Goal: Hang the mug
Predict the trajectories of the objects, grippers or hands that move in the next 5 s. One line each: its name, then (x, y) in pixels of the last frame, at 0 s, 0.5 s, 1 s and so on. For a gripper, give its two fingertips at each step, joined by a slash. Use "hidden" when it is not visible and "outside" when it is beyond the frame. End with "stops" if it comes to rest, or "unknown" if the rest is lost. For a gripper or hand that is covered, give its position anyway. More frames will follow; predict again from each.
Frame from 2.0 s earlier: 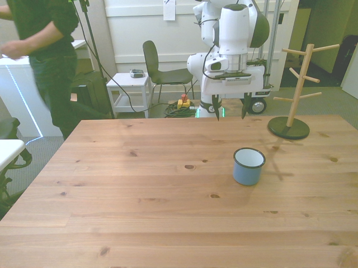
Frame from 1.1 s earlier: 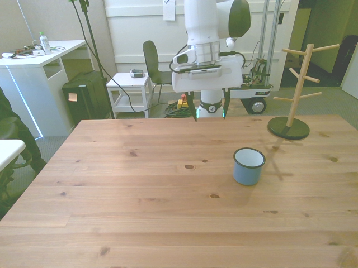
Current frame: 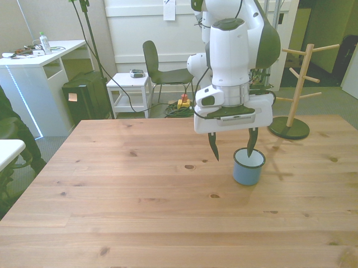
blue enamel mug: (248, 166) (248, 166) (248, 166) (251, 164) (258, 159) (264, 153) (273, 138) (285, 109) (290, 78) (291, 59) (288, 52)
white robot gripper with black fingers: (218, 161)/(249, 157) (222, 167)/(250, 163) (227, 172)/(250, 169) (233, 173)/(252, 171) (241, 167)/(255, 165) (249, 161)/(257, 159) (259, 146)/(264, 144) (272, 117)/(276, 116) (278, 87)/(281, 86) (277, 69)/(281, 68) (274, 61)/(278, 60)

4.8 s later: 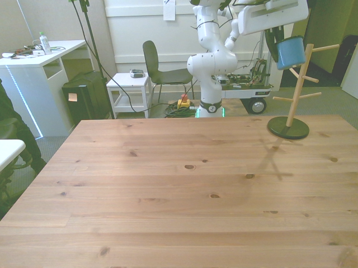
blue enamel mug: (290, 53) (284, 50) (278, 46) (283, 48) (290, 51) (298, 54) (306, 60) (310, 63) (308, 65) (296, 68) (290, 70)
white robot gripper with black fingers: (277, 63)/(281, 61) (271, 59)/(275, 58) (265, 56)/(269, 55) (270, 57)/(274, 56) (277, 59)/(282, 58) (285, 61)/(289, 60) (295, 68)/(299, 66) (299, 72)/(303, 69) (297, 73)/(303, 70) (291, 75)/(305, 71) (286, 74)/(307, 68)

